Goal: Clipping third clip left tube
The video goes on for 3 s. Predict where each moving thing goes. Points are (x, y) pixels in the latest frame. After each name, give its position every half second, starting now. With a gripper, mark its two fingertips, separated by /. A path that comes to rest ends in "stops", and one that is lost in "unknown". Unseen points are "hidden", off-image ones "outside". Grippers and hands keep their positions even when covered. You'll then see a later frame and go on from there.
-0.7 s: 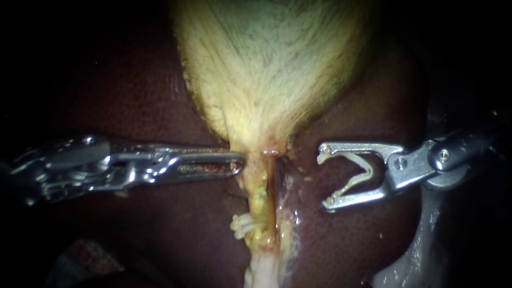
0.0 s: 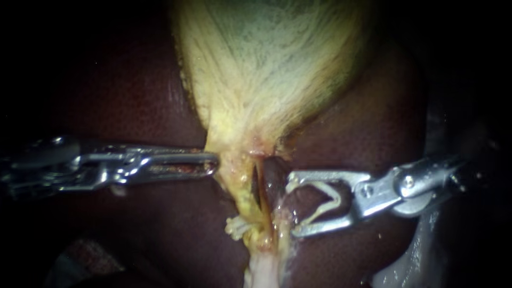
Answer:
white surgical clip: (316, 205) (295, 206) (273, 207) (257, 211) (243, 217) (239, 216) (236, 212)
right gripper: (288, 175)/(293, 233) (271, 178)/(271, 231) (254, 181)/(250, 230) (241, 186)/(234, 233) (232, 193)/(220, 240) (227, 197)/(215, 234) (217, 205)/(213, 222)

